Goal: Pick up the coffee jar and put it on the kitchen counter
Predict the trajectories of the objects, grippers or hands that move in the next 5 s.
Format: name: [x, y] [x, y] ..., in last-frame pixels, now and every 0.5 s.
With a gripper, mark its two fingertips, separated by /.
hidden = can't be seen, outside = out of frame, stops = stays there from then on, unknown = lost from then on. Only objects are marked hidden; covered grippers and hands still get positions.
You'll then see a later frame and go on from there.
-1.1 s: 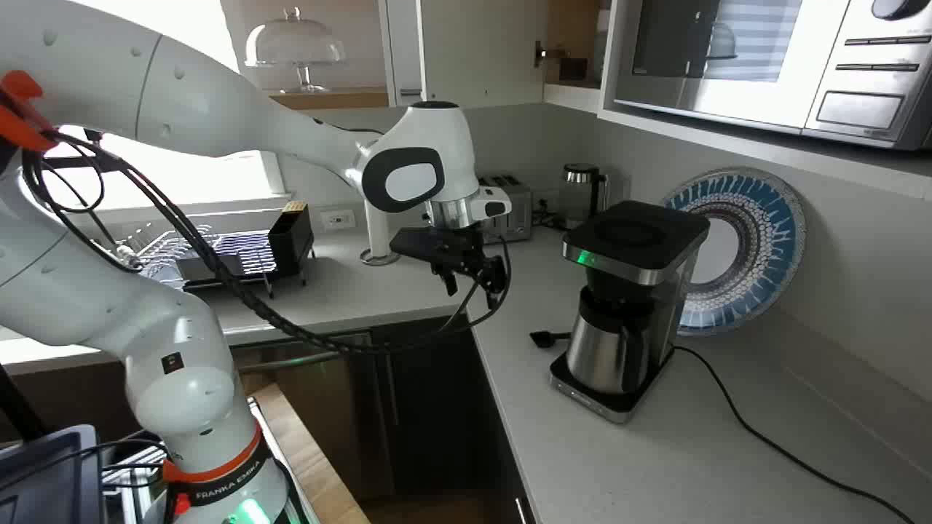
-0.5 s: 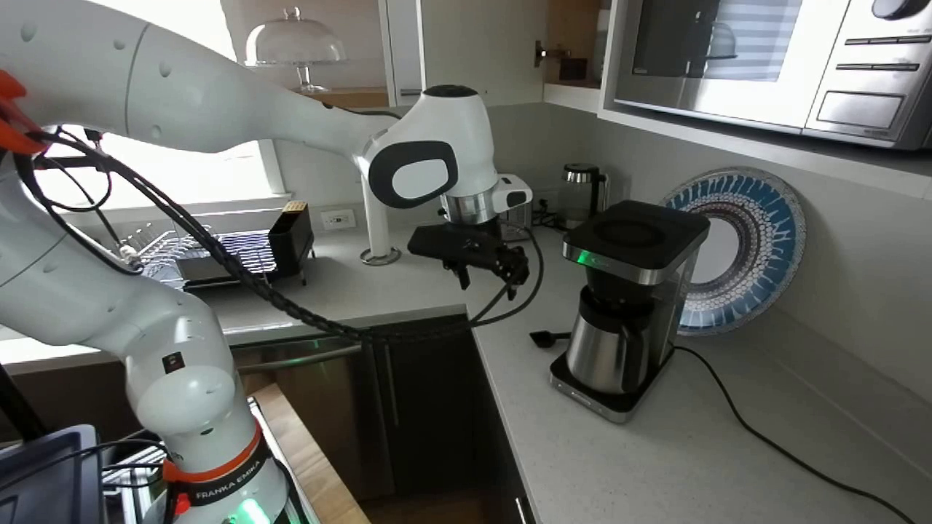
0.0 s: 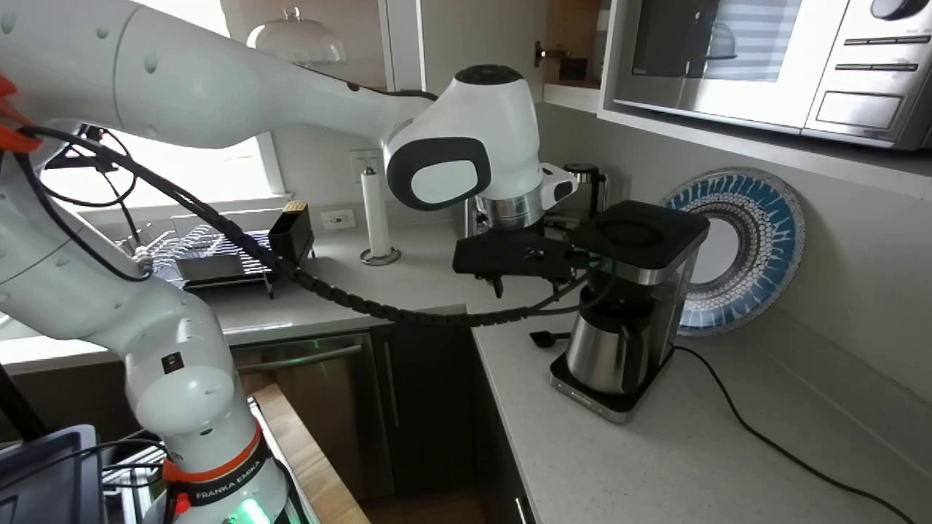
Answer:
gripper: [555, 299]/[502, 296] [592, 331]/[535, 324] [609, 342]/[551, 335] [618, 332]/[560, 330] [637, 339]/[580, 339] [650, 345]/[595, 344] [653, 345]/[600, 341] [645, 337]/[606, 333] [632, 339]/[614, 337] stops

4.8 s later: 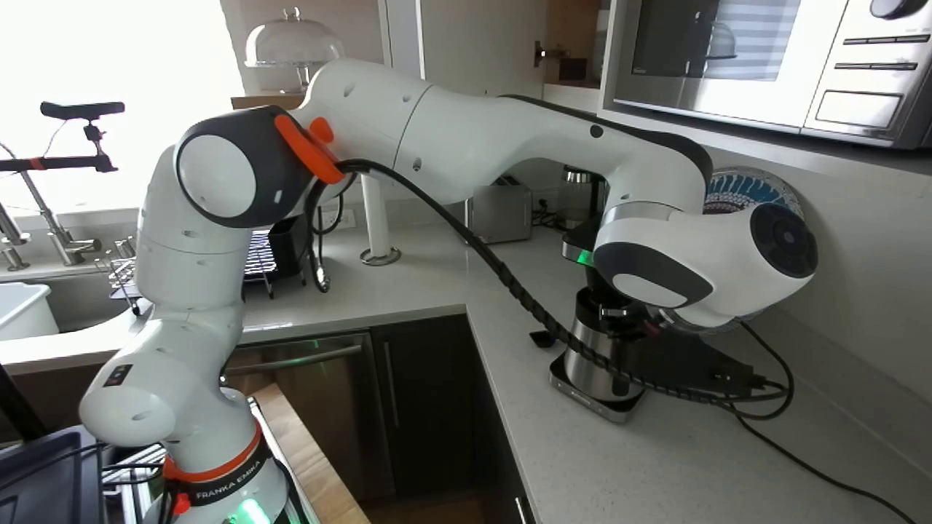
stainless steel coffee carafe: [607, 348] [614, 359] [639, 372] [678, 397] [708, 416] [725, 436] [747, 453] [757, 457] stops
gripper: [628, 340]/[609, 337] [635, 348]/[616, 345] [662, 359]/[641, 354] [707, 363]/[684, 356] [733, 378]/[709, 369] [755, 412]/[728, 401] [764, 473]/[735, 458] outside/[730, 485] outside/[665, 476] outside/[632, 459] [623, 428]/[559, 377]

